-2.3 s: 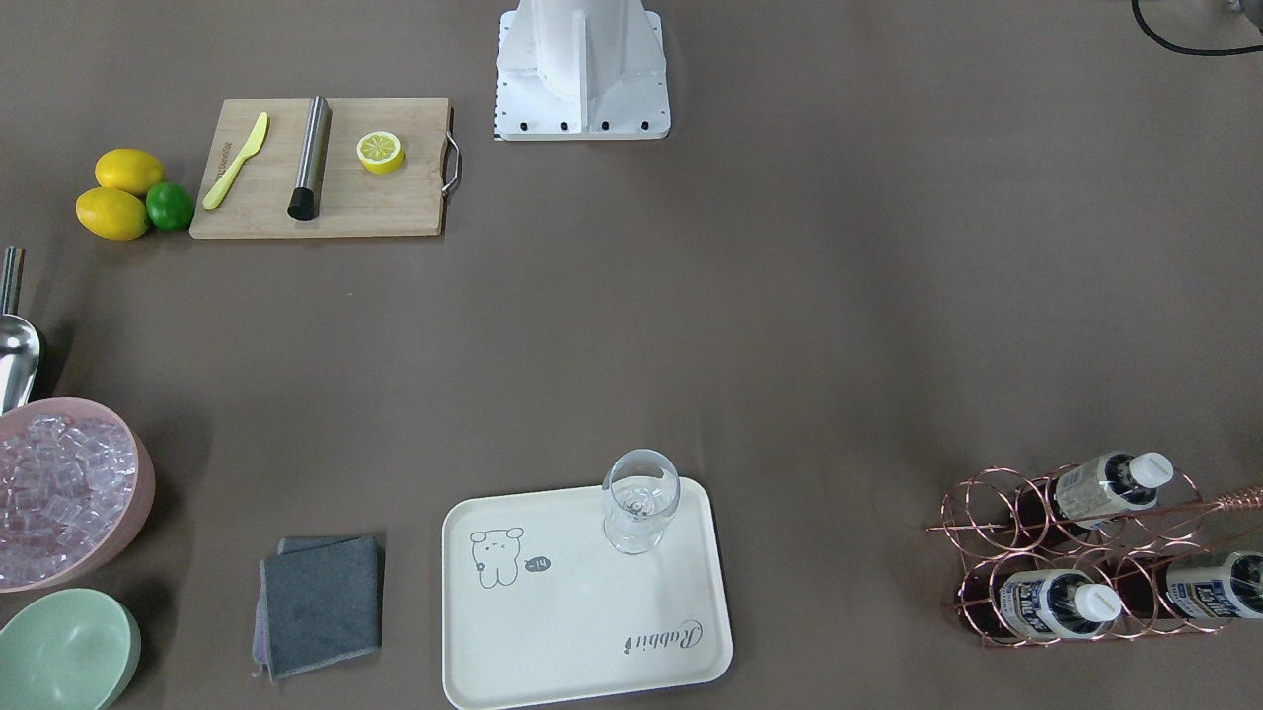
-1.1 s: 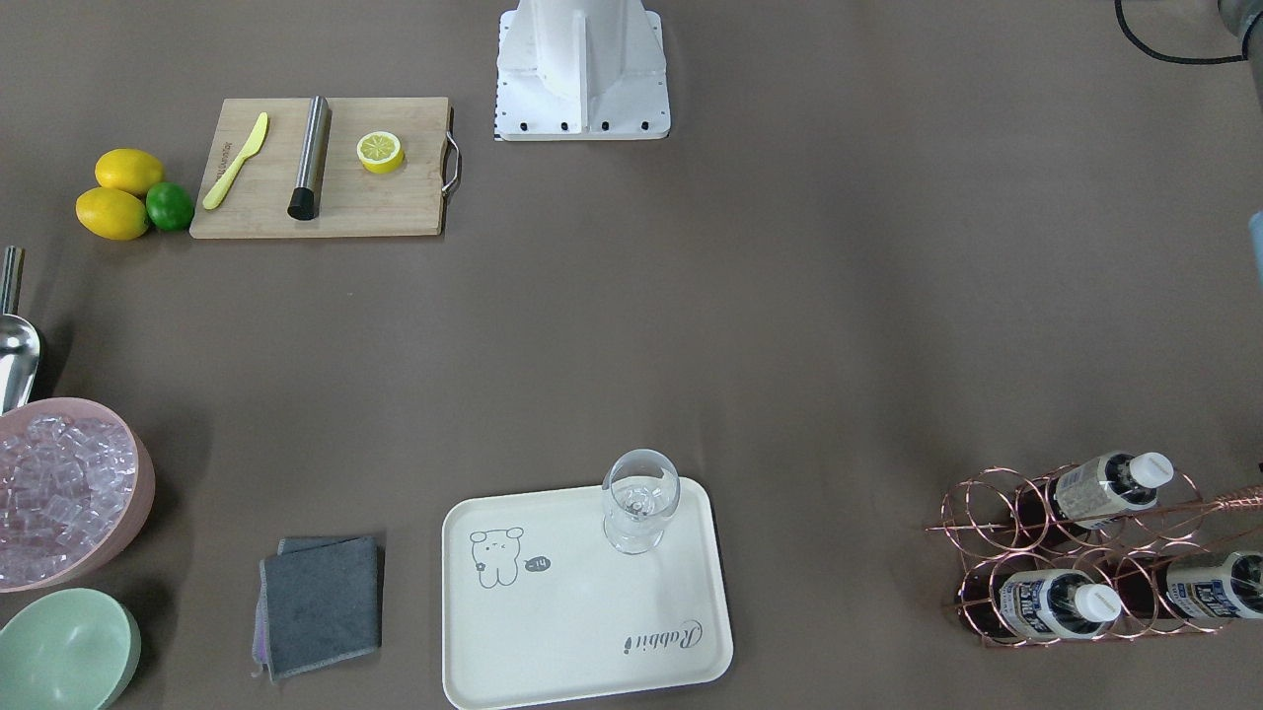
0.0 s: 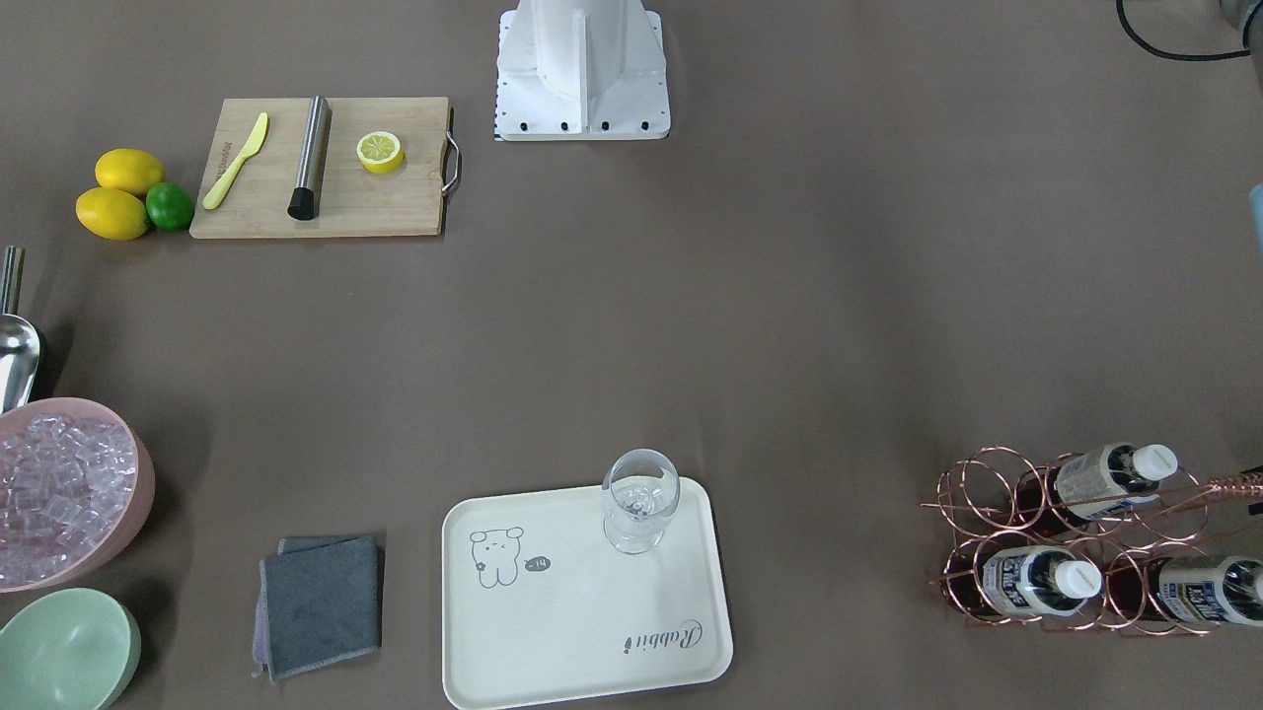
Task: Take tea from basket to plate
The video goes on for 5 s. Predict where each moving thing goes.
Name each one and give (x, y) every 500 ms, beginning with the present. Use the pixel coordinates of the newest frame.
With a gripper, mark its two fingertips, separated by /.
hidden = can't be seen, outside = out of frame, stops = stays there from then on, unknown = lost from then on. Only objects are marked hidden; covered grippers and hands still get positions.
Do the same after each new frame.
copper wire basket: (1079, 538) (1047, 437) (1015, 336) (971, 261) (897, 250) (820, 238) (725, 221) (630, 203) (589, 207) (605, 228) (590, 233)
tea bottle with white cap: (1022, 582) (979, 483) (936, 383) (883, 308) (804, 290) (725, 271) (637, 249) (549, 227) (511, 238) (527, 274) (522, 278)
tea bottle with white cap: (1095, 483) (1063, 386) (1031, 289) (985, 218) (907, 210) (827, 201) (736, 189) (646, 177) (601, 181) (608, 201) (598, 205)
tea bottle with white cap: (1196, 590) (1166, 489) (1136, 388) (1090, 313) (1007, 299) (922, 285) (821, 274) (719, 263) (676, 257) (695, 260) (684, 265)
robot's left gripper: (1257, 487)/outside outside (1261, 200)/outside (1097, 122)/(1105, 144) (971, 86)/(976, 106) (865, 71)/(865, 89) (757, 87)/(757, 102) (657, 91)/(656, 104) (622, 89)/(622, 102) (610, 96)/(614, 109) (612, 104)/(618, 118)

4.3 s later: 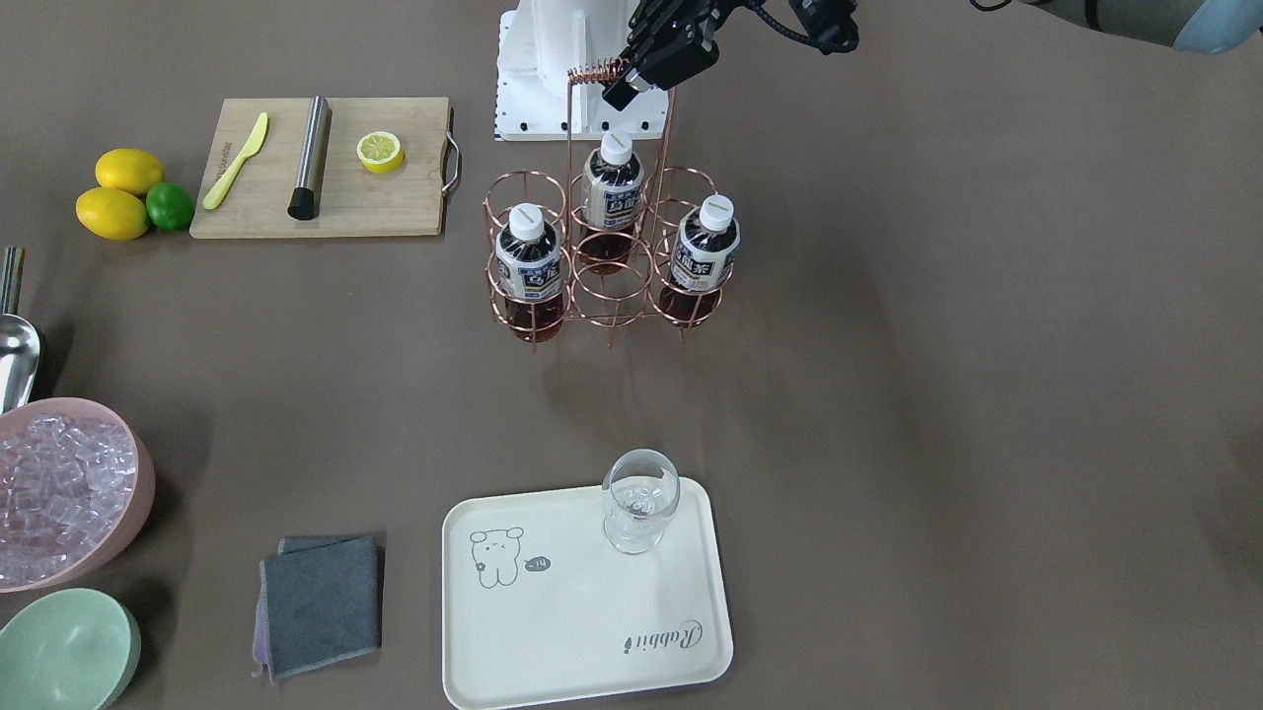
copper wire basket: (610, 227) (595, 232) (581, 237) (581, 236) (594, 231) (606, 226) (592, 233) (580, 241) stops
tea bottle with white cap: (612, 199) (601, 203) (591, 207) (591, 205) (600, 199) (609, 192) (595, 200) (582, 207) stops
tea bottle with white cap: (699, 258) (688, 263) (678, 268) (677, 264) (685, 254) (694, 244) (681, 250) (669, 256) stops
robot's left gripper: (609, 92)/(611, 105) (612, 102)/(617, 116) (617, 106)/(623, 120) (616, 123)/(622, 137) (605, 124)/(610, 139) (600, 122)/(605, 137) stops
robot's right gripper: outside outside outside (62, 322)/outside (197, 324)/(117, 316) (272, 319)/(193, 301) (350, 321)/(274, 294) (405, 321)/(330, 287) (525, 279)/(455, 241) (552, 268)/(485, 227) (545, 272)/(498, 242)

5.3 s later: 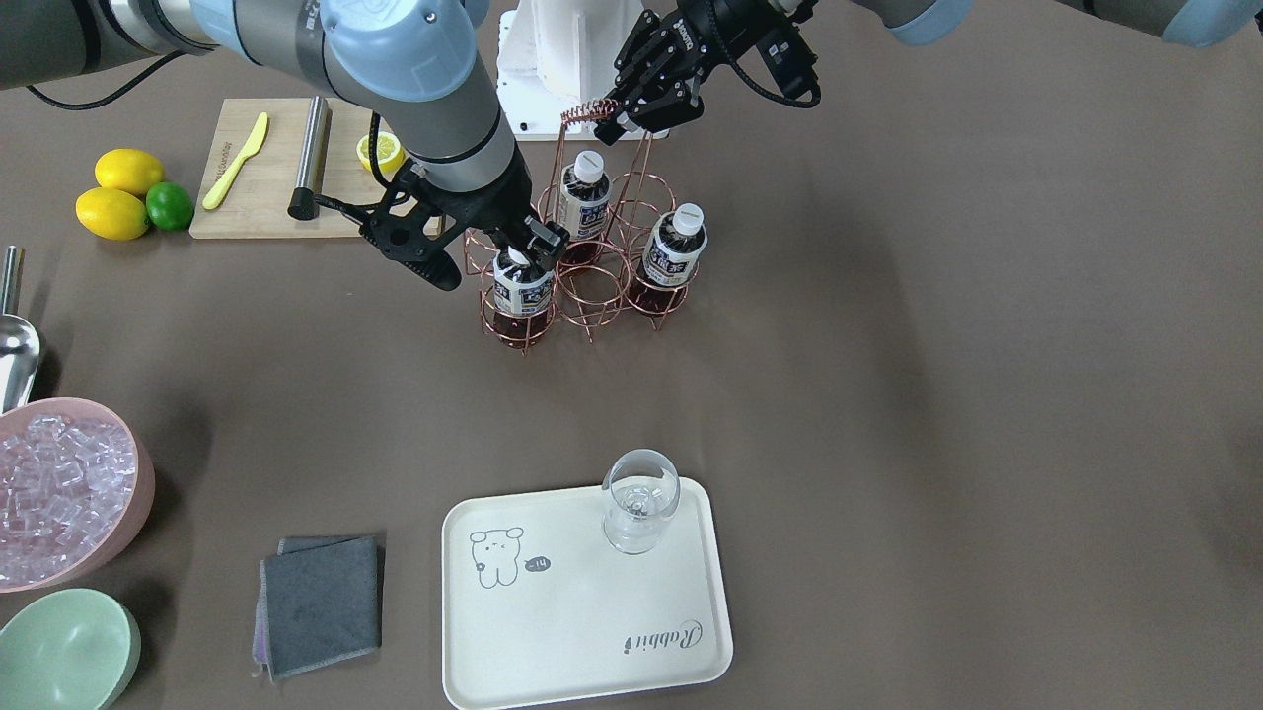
copper wire basket: (584, 241) (584, 242) (584, 244) (585, 245) (586, 246) (584, 246) (567, 239) (571, 237) (640, 246) (710, 254) (745, 255)
tea bottle with white cap: (521, 290) (528, 280) (536, 270) (515, 257) (489, 243) (468, 246) (483, 364) (495, 464) (492, 509) (489, 553) (495, 573)
tea bottle with white cap: (582, 207) (582, 209) (582, 211) (582, 210) (582, 208) (581, 207) (570, 207) (579, 208) (647, 213) (716, 218) (752, 221)
tea bottle with white cap: (669, 256) (670, 256) (671, 256) (670, 257) (670, 258) (667, 259) (656, 262) (665, 267) (738, 277) (810, 287) (844, 297)
robot's left gripper: (596, 126)/(600, 140) (596, 126)/(601, 140) (596, 126)/(601, 140) (596, 126)/(600, 141) (594, 125)/(598, 139) (592, 123)/(597, 138) (591, 120)/(595, 135) (588, 109)/(593, 124) (628, 99)/(633, 115) (745, 114)/(750, 132) (847, 117)/(852, 134)
robot's right gripper: (544, 266)/(508, 244) (543, 258)/(518, 243) (558, 237)/(531, 222) (563, 174)/(534, 159) (524, 148)/(493, 134) (472, 179)/(437, 166) (489, 289)/(451, 276) (502, 435)/(465, 424) (487, 500)/(451, 490) (482, 533)/(446, 524) (490, 550)/(454, 541)

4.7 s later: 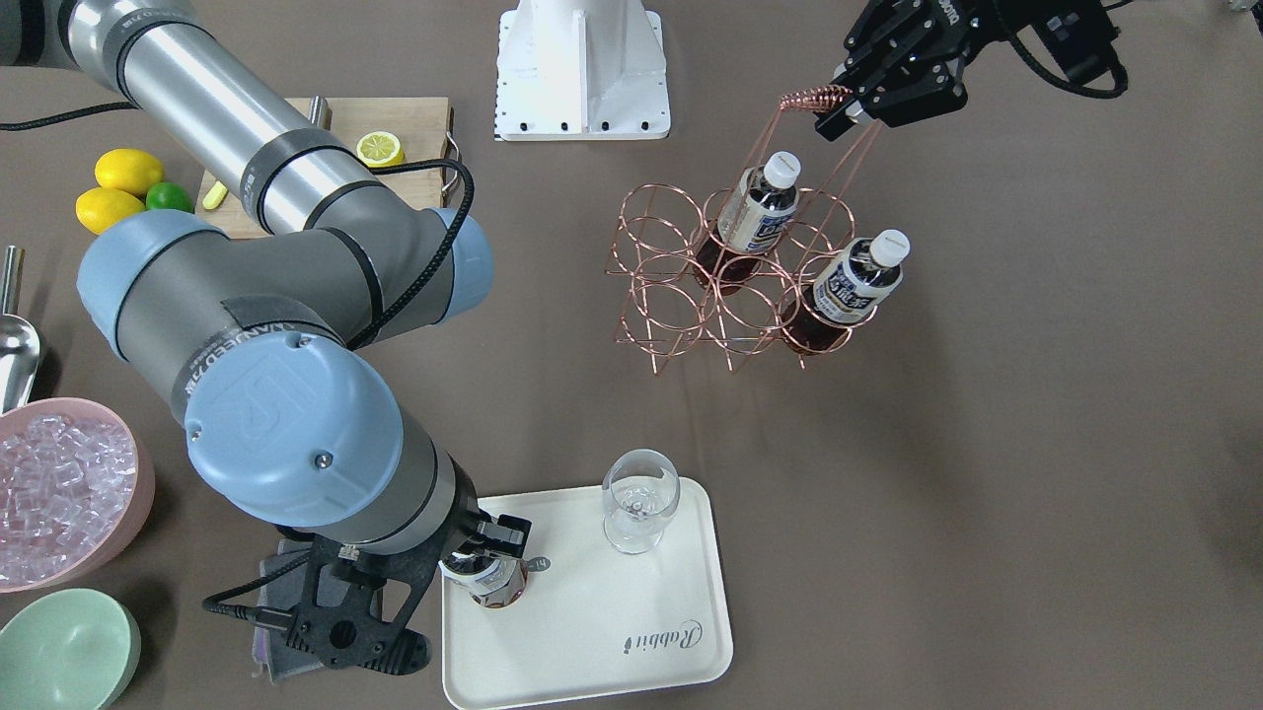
copper wire basket: (742, 258) (748, 253) (753, 246) (792, 260) (857, 290) (924, 323) (1001, 381) (1083, 457) (1111, 474) (1138, 488) (1154, 505)
tea bottle with white cap: (748, 221) (755, 221) (768, 217) (811, 231) (875, 258) (940, 289) (1020, 345) (1102, 412) (1133, 428) (1161, 443) (1178, 458)
tea bottle with white cap: (845, 292) (843, 301) (846, 304) (886, 323) (951, 357) (1020, 393) (1108, 445) (1199, 509) (1221, 519) (1242, 527) (1253, 541)
robot's left gripper: (811, 117)/(817, 134) (851, 118)/(857, 134) (845, 115)/(848, 130) (854, 122)/(854, 134) (923, 150)/(923, 161) (1062, 211)/(1066, 227) (1186, 293)/(1196, 312) outside outside outside outside
robot's right gripper: (485, 542)/(450, 534) (500, 547)/(464, 539) (512, 542)/(472, 534) (541, 538)/(455, 524) (456, 490)/(352, 480) (154, 375)/(50, 376) outside outside stops

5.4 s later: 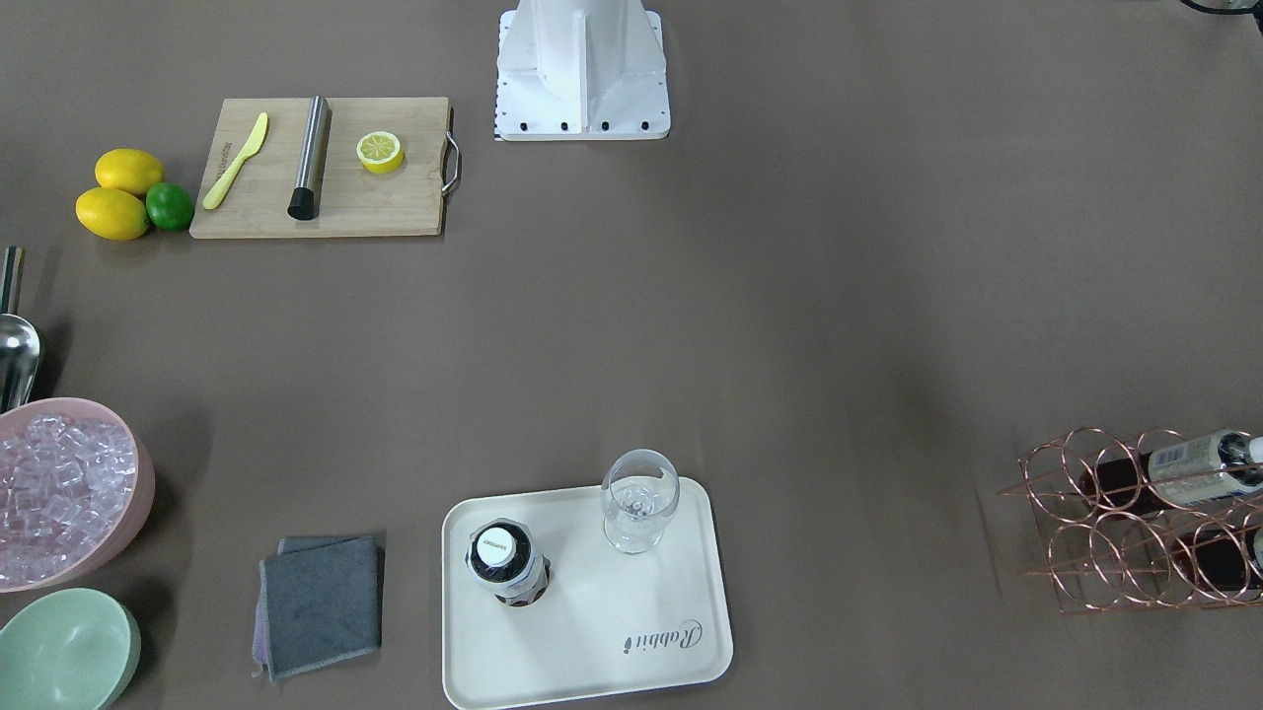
copper wire basket: (1160, 521) (1152, 516) (1144, 512) (1136, 509) (1127, 511) (1119, 512) stops
tea bottle with white cap: (1184, 471) (1175, 469) (1165, 467) (1155, 466) (1141, 468) (1128, 470) stops
tea bottle with white cap: (1255, 558) (1249, 556) (1242, 554) (1235, 551) (1225, 548) (1216, 544) stops
robot's left gripper: outside outside outside outside outside outside outside outside outside outside/(1219, 315) outside/(1230, 289)

